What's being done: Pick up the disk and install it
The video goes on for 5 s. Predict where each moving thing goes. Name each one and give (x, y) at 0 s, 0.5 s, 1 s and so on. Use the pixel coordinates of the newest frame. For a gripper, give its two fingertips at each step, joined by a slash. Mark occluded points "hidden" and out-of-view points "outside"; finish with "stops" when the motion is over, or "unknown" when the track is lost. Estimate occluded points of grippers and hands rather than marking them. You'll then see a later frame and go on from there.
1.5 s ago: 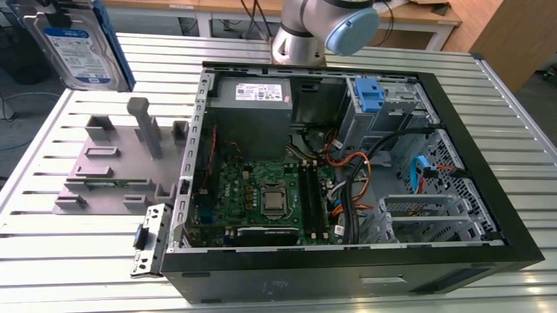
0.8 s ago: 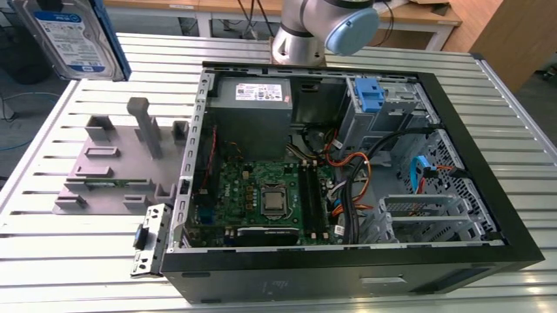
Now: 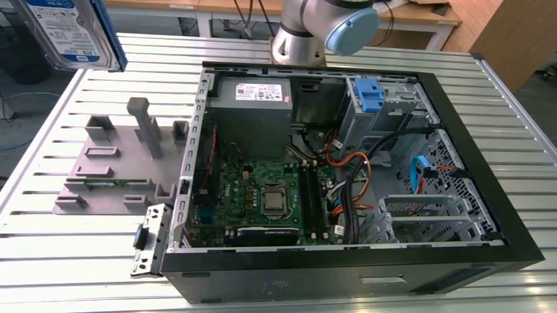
hard disk in blue caddy: (64, 24) (63, 24) (63, 24) (66, 24) (74, 25) (83, 25) (91, 26) (100, 26) (107, 25) stops

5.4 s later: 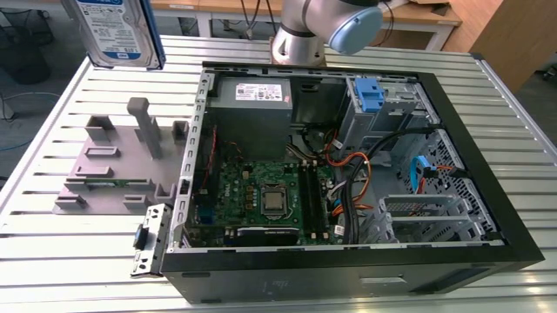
hard disk in blue caddy: (109, 22) (118, 22) (127, 22) (137, 22) (147, 23) (157, 23) (165, 23) (173, 23) (184, 24) (193, 24) (194, 24)

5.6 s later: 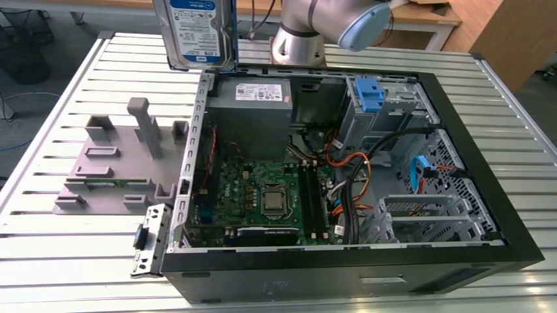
hard disk in blue caddy: (195, 24) (195, 24) (197, 24) (198, 24) (199, 25) (200, 25) (201, 25) (202, 25) (203, 25) (206, 25) (209, 26)

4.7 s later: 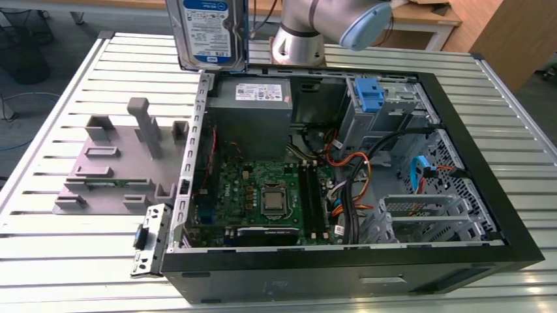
hard disk in blue caddy: (207, 25) (211, 26) (215, 26) (220, 26) (225, 26) (229, 26) (231, 26) (234, 27) (235, 27) (237, 27) (240, 27)

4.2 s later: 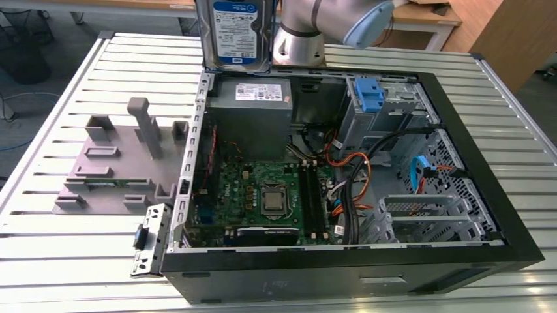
hard disk in blue caddy: (236, 27) (238, 27) (241, 27) (243, 28) (246, 28) stops
gripper: outside outside outside outside outside/(241, 0) stops

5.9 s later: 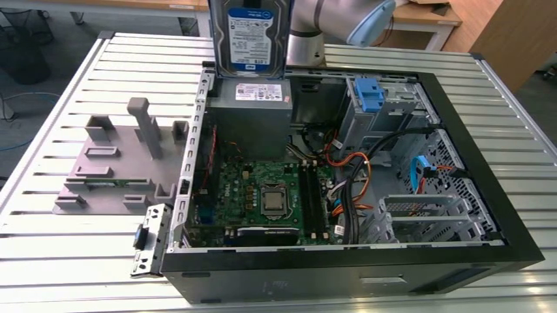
hard disk in blue caddy: (251, 34) (252, 37) (253, 39) (254, 41) (255, 43) (255, 43) (255, 43) (258, 44) (263, 44) (267, 45) (272, 45)
gripper: outside/(245, 6) outside/(246, 9) (249, 2)/(248, 13) (250, 5)/(249, 16) (251, 6)/(250, 17) (251, 6)/(250, 17) (251, 6)/(250, 17) (251, 6)/(250, 17) (257, 6)/(256, 17) (262, 7)/(262, 18) (269, 7)/(268, 18)

